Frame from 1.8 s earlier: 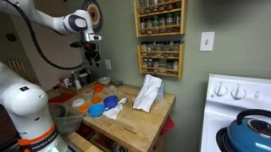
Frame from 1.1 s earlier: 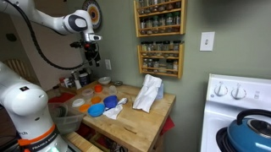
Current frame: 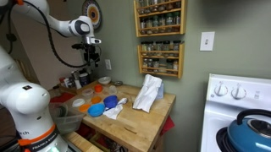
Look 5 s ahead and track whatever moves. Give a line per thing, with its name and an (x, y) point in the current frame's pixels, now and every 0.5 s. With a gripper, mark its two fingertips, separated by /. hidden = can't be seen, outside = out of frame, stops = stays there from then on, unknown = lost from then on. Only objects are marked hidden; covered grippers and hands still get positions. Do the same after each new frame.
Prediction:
gripper: (97, 67)/(90, 66) (91, 77)/(83, 75) (91, 77)/(83, 75) (86, 86)/(77, 84) (84, 93)/(76, 92) (82, 98)/(73, 97) (82, 100)/(72, 99) (82, 102)/(72, 101) (83, 102)/(73, 101) stops

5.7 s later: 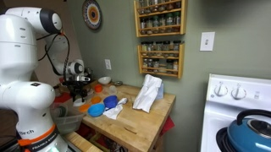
white round lid: (79, 102) (80, 100) (81, 98) (81, 94) (82, 92) (83, 91) (85, 90) (86, 89) stops
gripper: (83, 102)/(75, 102) (84, 102)/(76, 102) (84, 98)/(77, 98) (85, 94)/(77, 95) (85, 91)/(78, 92) (88, 88)/(80, 88) (89, 89)/(81, 89) (90, 90)/(82, 90) stops

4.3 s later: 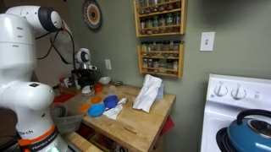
white round lid: (87, 90) (87, 89) (87, 88) (87, 89) (87, 89) (87, 89) (87, 90) (84, 92) (81, 94) stops

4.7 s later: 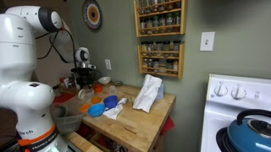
gripper: (90, 89)/(82, 89) (89, 89)/(82, 90) (88, 90)/(83, 90) (88, 90)/(82, 91) (83, 87)/(74, 86) (80, 87)/(73, 85) (77, 87)/(73, 85) (74, 92)/(71, 90) (75, 94)/(74, 91) (76, 97)/(76, 94) (77, 97)/(77, 94)

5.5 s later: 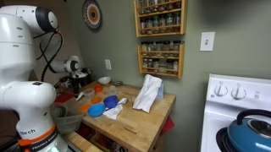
white round lid: (79, 96) (79, 96) (79, 96) (79, 96) (79, 94) (79, 91) (83, 89) (86, 89) (87, 89) (86, 89) (85, 89)
gripper: (77, 98)/(78, 94) (77, 98)/(78, 95) (78, 98)/(79, 96) (78, 98)/(79, 95) (78, 96)/(77, 93) (80, 93)/(77, 91) (85, 90)/(81, 88) (88, 90)/(84, 89) (90, 89)/(85, 88) (87, 89)/(82, 89) (87, 89)/(82, 89)

